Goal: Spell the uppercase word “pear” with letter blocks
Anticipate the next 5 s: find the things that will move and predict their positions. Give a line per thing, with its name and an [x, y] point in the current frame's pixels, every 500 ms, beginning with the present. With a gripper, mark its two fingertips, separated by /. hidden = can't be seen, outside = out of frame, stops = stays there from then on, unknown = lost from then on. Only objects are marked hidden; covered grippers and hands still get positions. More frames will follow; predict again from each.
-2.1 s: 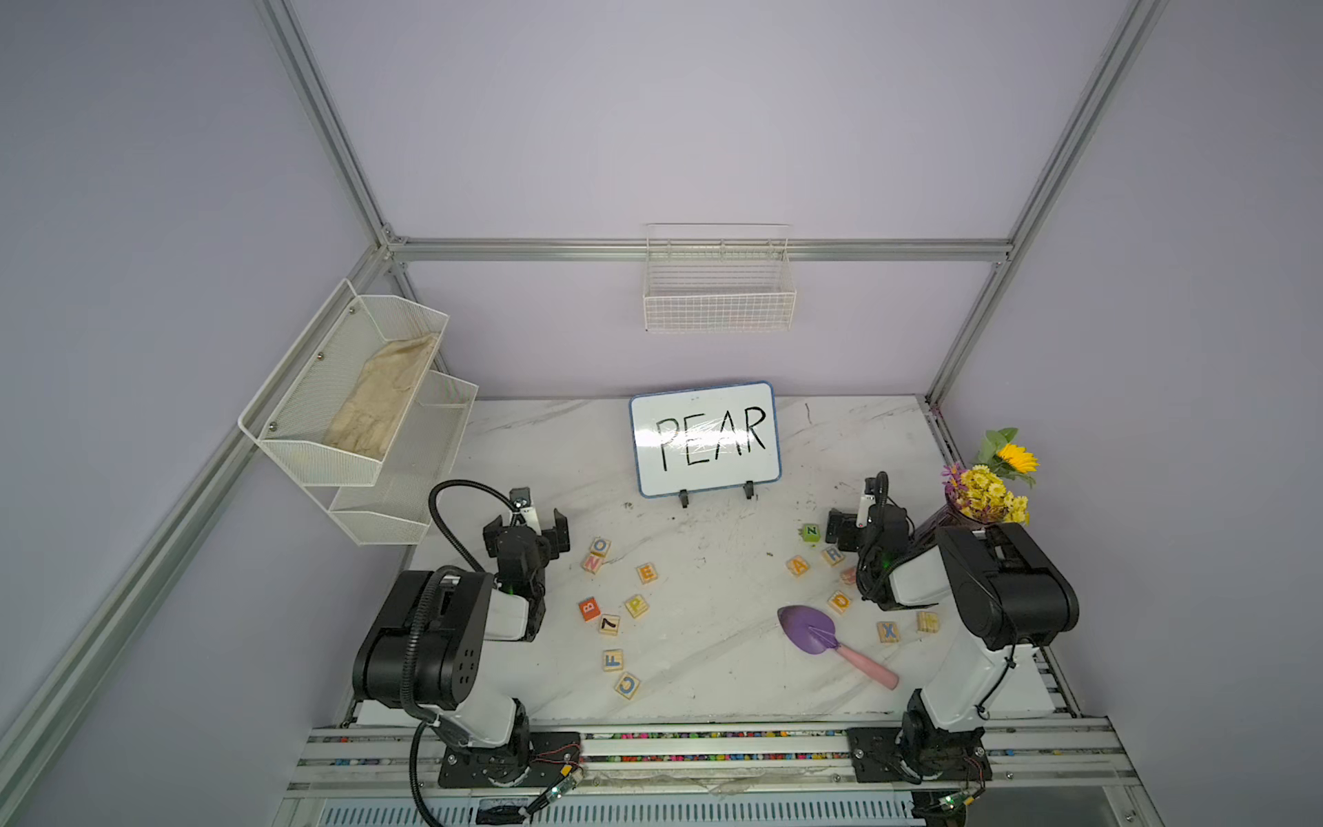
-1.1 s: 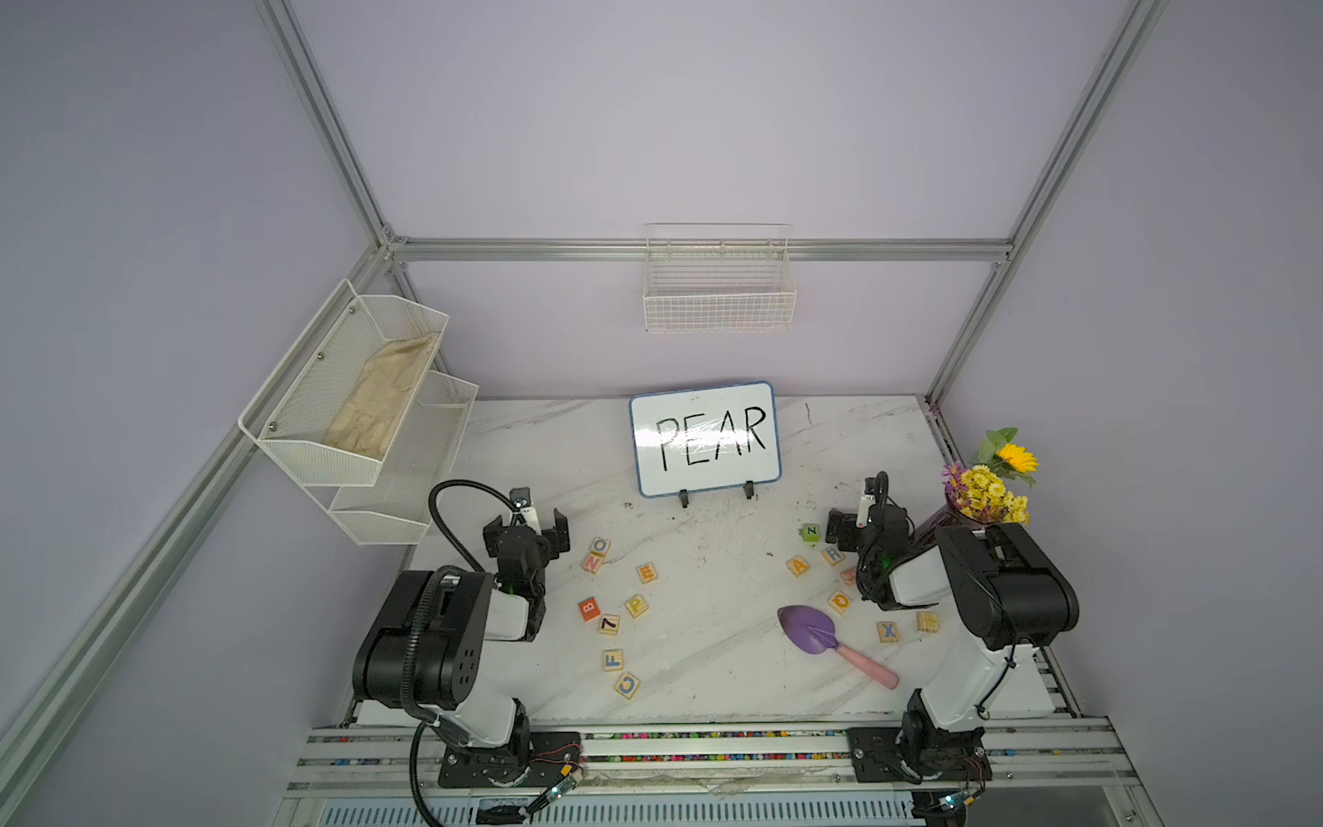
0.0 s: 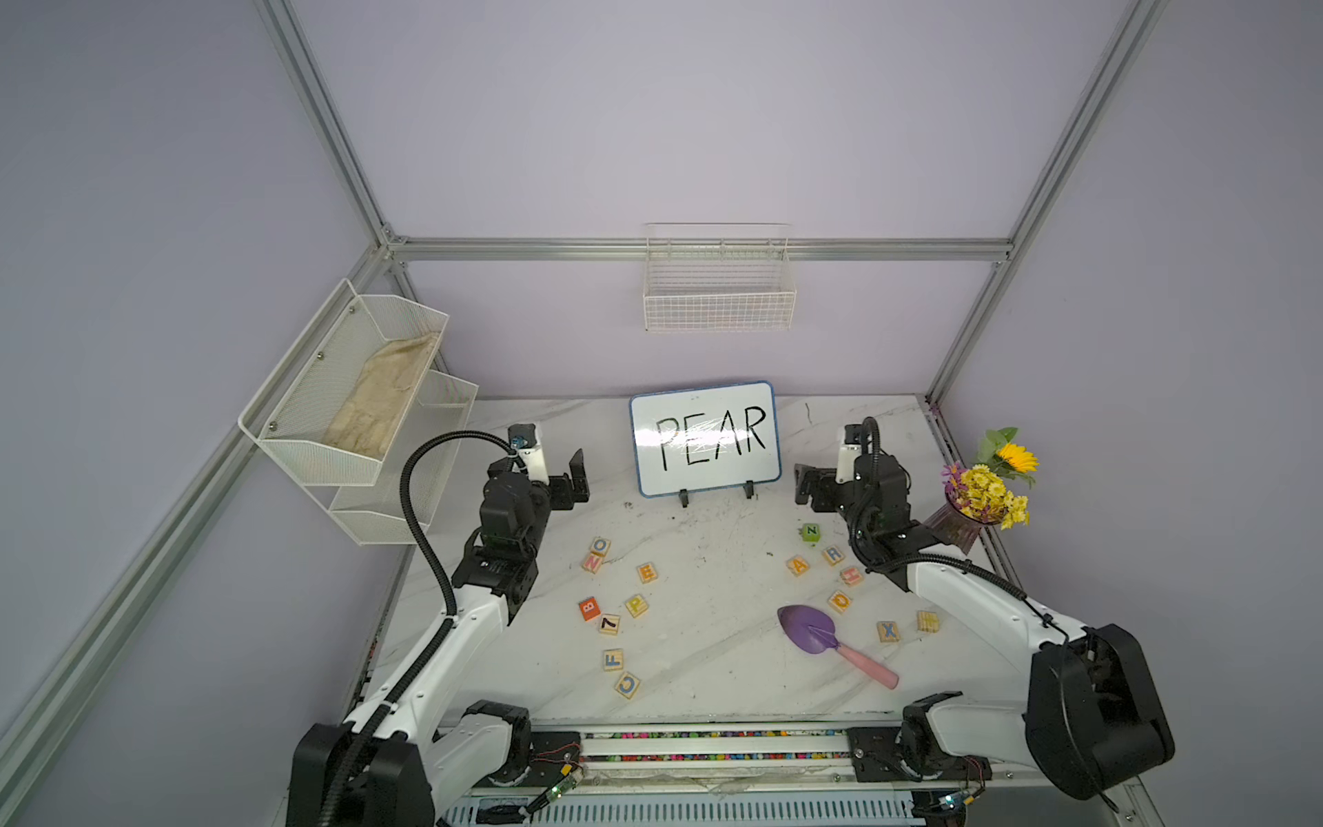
robot's left gripper: [525, 453]/[582, 453] [629, 500]/[672, 488] [587, 522]/[635, 506] [519, 549]/[572, 525] [521, 580]/[572, 555] [521, 609]/[566, 576] [521, 612]/[565, 578] [531, 596]/[576, 567] [563, 565]/[605, 547] stops
robot's right gripper: [796, 468]/[844, 464] [709, 520]/[749, 517] [687, 527]/[726, 524] [633, 598]/[668, 575] [624, 614]/[651, 592] [623, 613]/[644, 597] [628, 610]/[641, 600] [644, 588]/[658, 580] [669, 584]/[684, 580] [664, 595]/[679, 591] [653, 593]/[668, 590]

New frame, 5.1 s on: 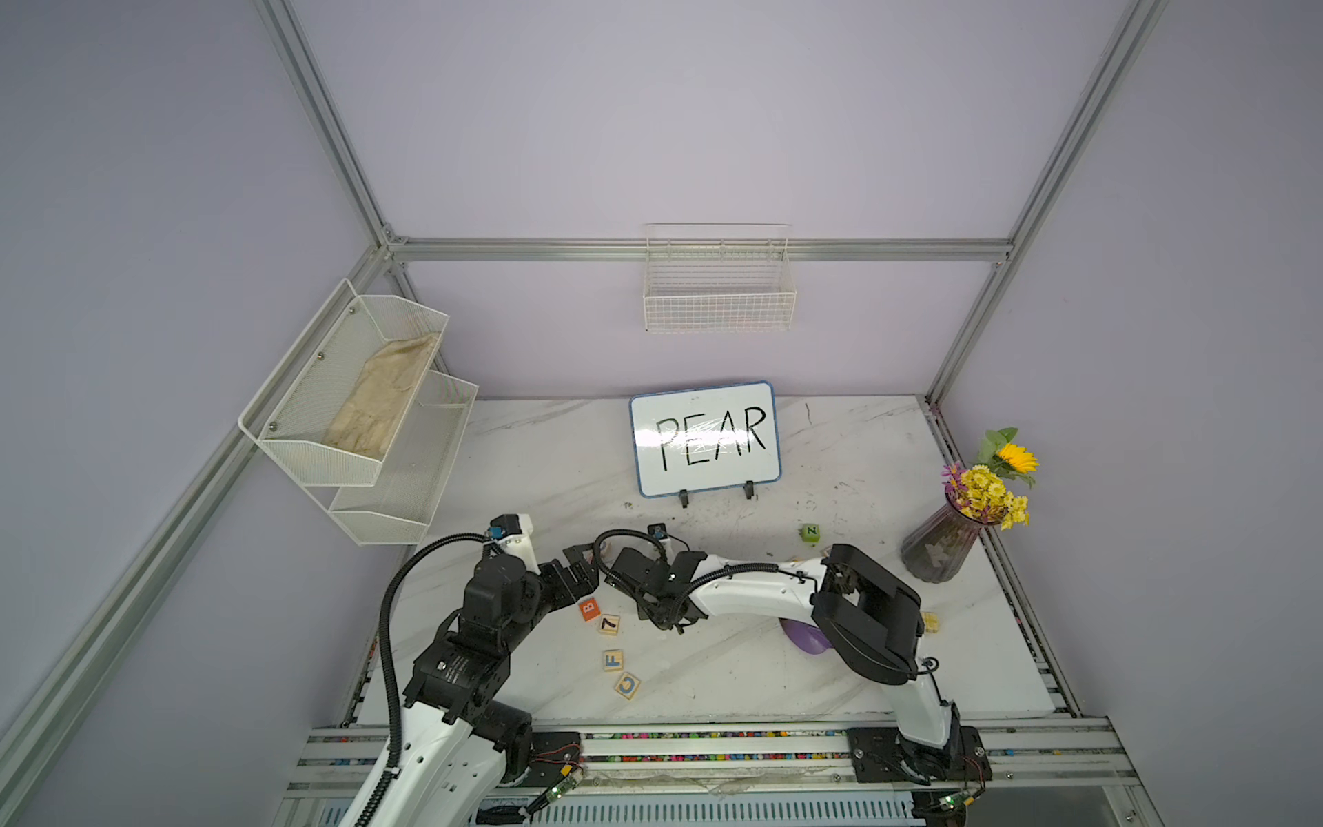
robot's left gripper: [554, 565]/[598, 547] [549, 570]/[594, 551] [547, 571]/[593, 552] [546, 571]/[592, 552] [547, 573]/[592, 551] [545, 573]/[589, 549] [545, 572]/[589, 548] [546, 572]/[589, 548] [562, 563]/[603, 544] [589, 559]/[625, 550] [594, 562]/[628, 555]
robot's right gripper: [652, 595]/[667, 591] [651, 597]/[665, 593] [647, 599]/[666, 594] [646, 599]/[671, 592] [627, 578]/[655, 565] [629, 576]/[654, 565] [632, 579]/[651, 570] [636, 575]/[650, 569] [654, 556]/[669, 551] [688, 578]/[703, 574] [679, 593]/[693, 589]

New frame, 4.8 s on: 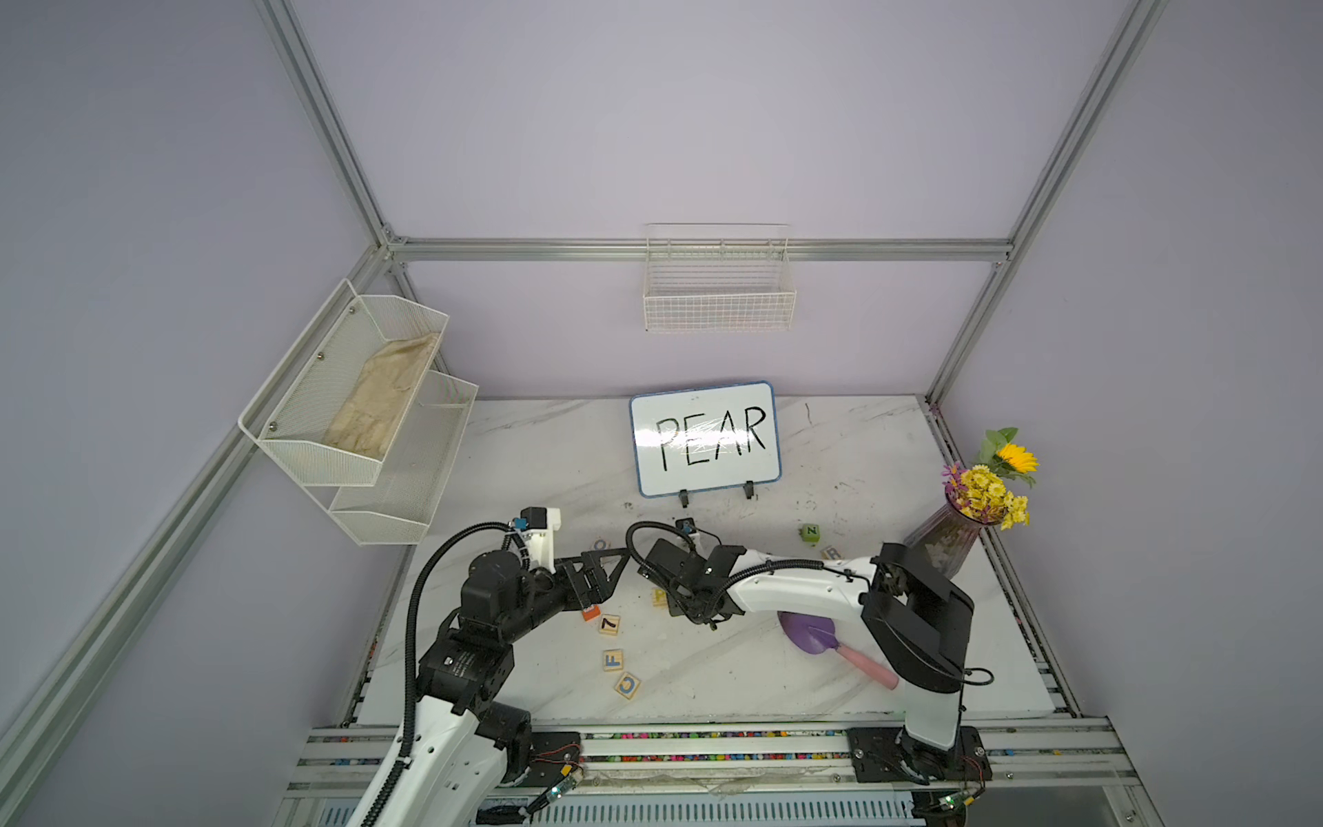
robot's left gripper: [593, 560]/[628, 553] [593, 568]/[628, 560] [590, 575]/[626, 565] [589, 575]/[625, 565] [588, 575]/[625, 565] [588, 575]/[625, 565] [587, 574]/[624, 564] [586, 574]/[623, 564] [586, 574]/[623, 563] [590, 572]/[628, 560] [657, 560]/[697, 558]
robot's right gripper: [682, 588]/[697, 584] [676, 594]/[690, 590] [672, 596]/[687, 593] [670, 596]/[685, 592] [670, 596]/[685, 593] [670, 598]/[687, 594] [670, 598]/[688, 594] [669, 598]/[689, 593] [669, 593]/[690, 588] [685, 555]/[708, 550] [755, 526]/[782, 524]

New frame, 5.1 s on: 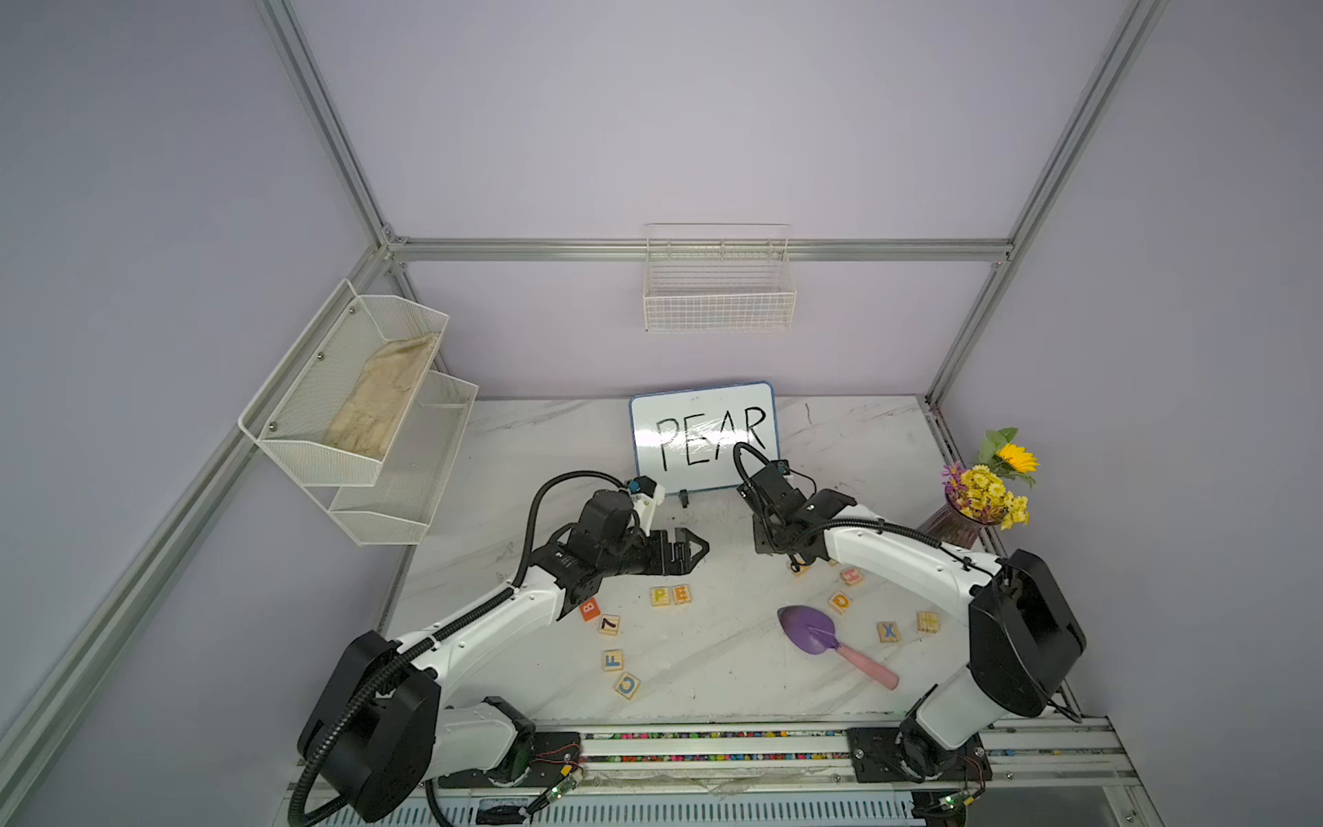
robot's left gripper: [668, 548]/[707, 547] [678, 544]/[718, 544] [681, 541]/[722, 542] [680, 541]/[721, 541] [679, 541]/[721, 541] [678, 528]/[717, 528] [656, 528]/[694, 530] [629, 554]/[669, 556] stops
robot's right gripper: [764, 531]/[790, 527] [783, 561]/[809, 553] [780, 566]/[806, 555] [784, 566]/[805, 557] [787, 564]/[800, 558] [777, 543]/[791, 540] [724, 563]/[738, 559] [699, 588]/[713, 582] stops

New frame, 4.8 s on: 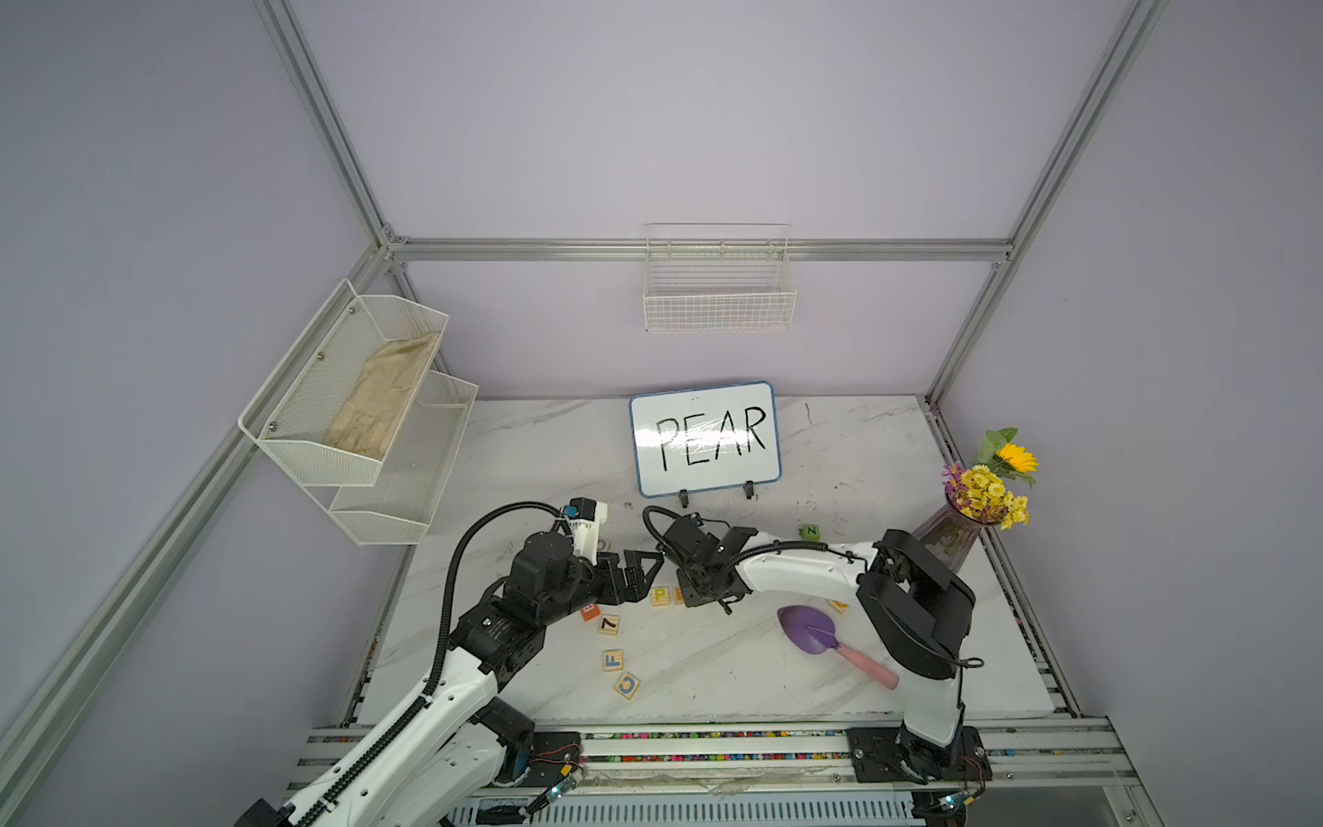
robot's left gripper: [620, 557]/[662, 558] [620, 558]/[662, 558] [620, 559]/[661, 560] [620, 560]/[662, 560] [628, 560]/[670, 559] [655, 542]/[696, 542] [669, 542]/[709, 544] stops
robot's right gripper: [693, 588]/[707, 582] [692, 587]/[706, 582] [690, 587]/[706, 581] [689, 586]/[709, 580] [691, 543]/[720, 536] [788, 518]/[818, 513] [817, 537]/[845, 530] [815, 554]/[841, 545] stops

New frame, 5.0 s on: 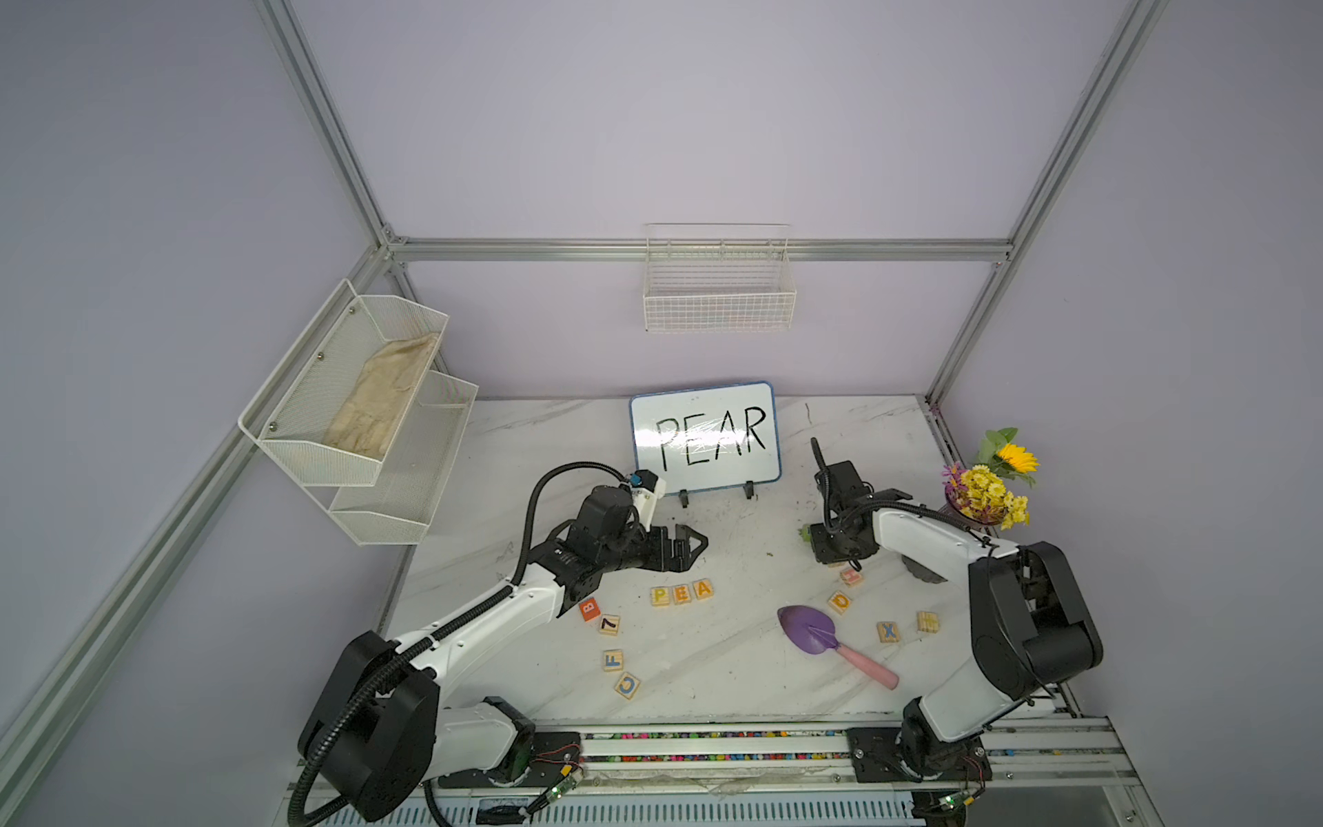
robot's left gripper: [666, 538]/[707, 542] [661, 528]/[702, 534] [643, 543]/[685, 549] [639, 545]/[681, 550] [637, 544]/[679, 550] [637, 545]/[679, 550] [637, 547]/[679, 552] [636, 547]/[679, 552] [636, 546]/[678, 552] [637, 550]/[679, 554] [638, 558]/[680, 560]
robot's right gripper: [821, 550]/[836, 547] [751, 544]/[765, 540] [717, 576]/[730, 571] [715, 577]/[729, 572] [713, 577]/[727, 572] [710, 577]/[724, 572] [710, 577]/[723, 572] [710, 578]/[725, 573] [709, 576]/[725, 571] [697, 553]/[723, 546] [705, 547]/[727, 541]

